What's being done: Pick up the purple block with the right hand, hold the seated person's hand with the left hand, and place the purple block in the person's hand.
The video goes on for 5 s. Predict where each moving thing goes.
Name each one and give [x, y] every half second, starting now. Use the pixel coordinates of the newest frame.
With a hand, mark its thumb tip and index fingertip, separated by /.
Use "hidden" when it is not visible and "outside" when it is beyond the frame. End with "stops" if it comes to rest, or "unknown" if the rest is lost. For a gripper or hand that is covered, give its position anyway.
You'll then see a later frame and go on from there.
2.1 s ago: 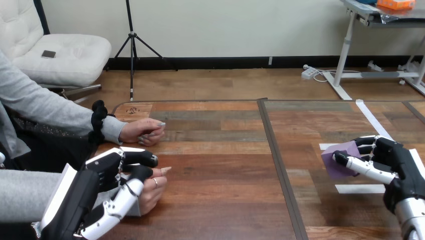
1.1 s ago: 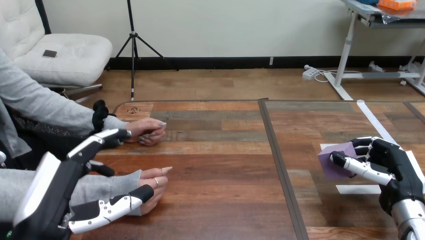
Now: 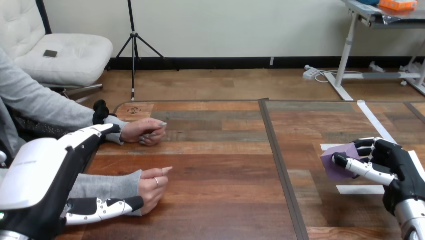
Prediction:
left robot hand: [142, 202]/[120, 129] [134, 209]/[122, 133] [124, 202]/[117, 131] [123, 197]/[122, 131] [123, 198]/[122, 136] [129, 204]/[129, 143] [133, 210]/[136, 149] [132, 217]/[136, 158] [127, 223]/[133, 163] [121, 230]/[130, 168] [115, 233]/[129, 172]
person's right hand: [172, 168]/[165, 182] [172, 168]/[165, 182] [172, 168]/[165, 182] [172, 168]/[165, 182] [171, 168]/[165, 182] [172, 168]/[165, 182] [175, 169]/[167, 182] [178, 171]/[170, 183] [180, 173]/[171, 184] [183, 175]/[173, 186] [185, 176]/[175, 187]

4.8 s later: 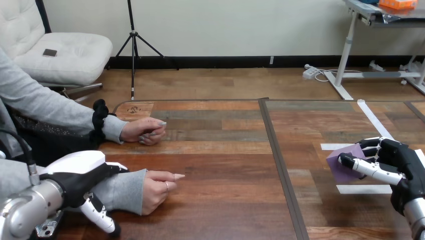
purple block: [346, 164] [346, 164] [346, 164] [346, 164] [346, 164] [346, 164] [343, 164] [338, 163] [323, 162] [310, 158] [301, 153]
left robot hand: [118, 233]/[129, 172] [113, 231]/[128, 172] [118, 225]/[125, 171] [128, 212]/[127, 167] [131, 209]/[127, 167] [131, 212]/[126, 170] [133, 212]/[126, 171] [135, 208]/[126, 169] [140, 201]/[129, 162] [144, 198]/[132, 159] [147, 195]/[135, 157]
right robot hand: [339, 158]/[357, 144] [339, 158]/[357, 144] [339, 158]/[356, 144] [339, 157]/[356, 144] [339, 157]/[356, 144] [339, 157]/[357, 144] [335, 157]/[353, 144] [330, 157]/[348, 145] [315, 156]/[334, 145] [303, 153]/[321, 140] [294, 149]/[312, 136]
person's right hand: [184, 176]/[174, 186] [186, 178]/[176, 188] [189, 181]/[178, 191] [192, 183]/[180, 192] [192, 179]/[181, 189] [191, 178]/[181, 189] [192, 175]/[182, 186] [193, 168]/[183, 180] [196, 162]/[190, 175] [195, 147]/[217, 184] [194, 135]/[222, 192]

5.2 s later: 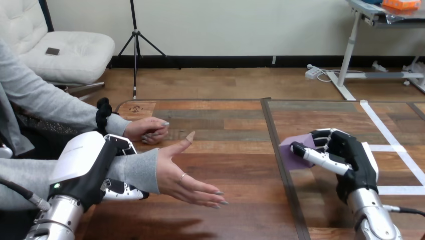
purple block: [297, 152] [291, 151] [282, 152] [270, 153] [259, 153] [248, 149] [238, 143] [227, 138] [225, 134] stops
left robot hand: [148, 195]/[135, 156] [149, 196]/[137, 157] [152, 196]/[139, 156] [156, 192]/[143, 153] [159, 187]/[146, 149] [165, 182]/[152, 143] [172, 177]/[159, 137] [179, 172]/[165, 132] [183, 168]/[169, 128] stops
right robot hand: [291, 147]/[309, 135] [284, 145]/[302, 133] [274, 147]/[293, 134] [263, 149]/[281, 136] [253, 148]/[270, 136] [242, 144]/[260, 132] [231, 139]/[249, 125] [222, 135]/[240, 119] [219, 132]/[237, 115] stops
person's right hand: [194, 132]/[223, 194] [194, 131]/[224, 196] [196, 130]/[225, 196] [199, 127]/[229, 192] [203, 123]/[233, 187] [209, 119]/[239, 181] [216, 114]/[247, 176] [222, 110]/[254, 171] [229, 111]/[257, 166] [233, 111]/[257, 166] [233, 112]/[250, 159]

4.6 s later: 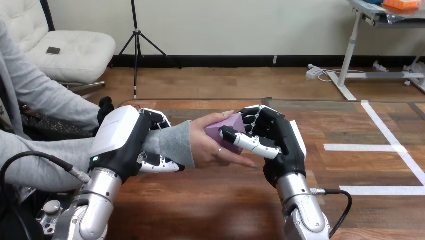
purple block: [224, 133] [223, 132] [223, 131] [223, 129] [224, 127] [225, 125] [220, 135] [200, 149] [172, 160] [150, 170] [151, 170]
left robot hand: [185, 167]/[171, 128] [184, 167]/[169, 127] [185, 166]/[170, 125] [188, 165]/[174, 121] [192, 162]/[179, 117] [203, 151]/[188, 112] [210, 148]/[195, 109] [200, 153]/[191, 115] [182, 162]/[181, 127] [165, 172]/[172, 140] [149, 181]/[163, 158]
right robot hand: [220, 131]/[237, 113] [218, 131]/[236, 113] [217, 131]/[235, 112] [218, 130]/[235, 112] [220, 128]/[236, 113] [230, 124]/[238, 118] [242, 126]/[234, 123] [261, 130]/[242, 124] [284, 130]/[259, 123] [303, 134]/[274, 125] [307, 150]/[278, 138]
person's right hand: [233, 111]/[257, 166] [233, 113]/[249, 157] [233, 113]/[244, 151] [234, 110]/[243, 151] [235, 108]/[244, 150] [236, 106]/[248, 150] [231, 117]/[245, 158] [210, 132]/[225, 167] [180, 147]/[196, 173] [156, 158]/[173, 177] [154, 156]/[173, 177]

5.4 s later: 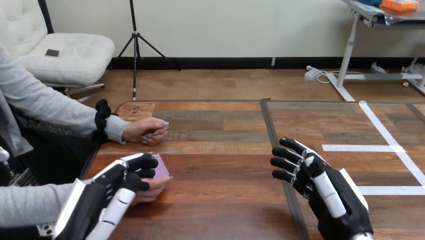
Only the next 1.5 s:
left robot hand: [136, 176]/[157, 161] [113, 166]/[147, 145] [114, 160]/[152, 141] [116, 154]/[156, 138]
right robot hand: [310, 156]/[280, 141] [322, 163]/[286, 140] [337, 159]/[287, 137] [353, 156]/[289, 134]

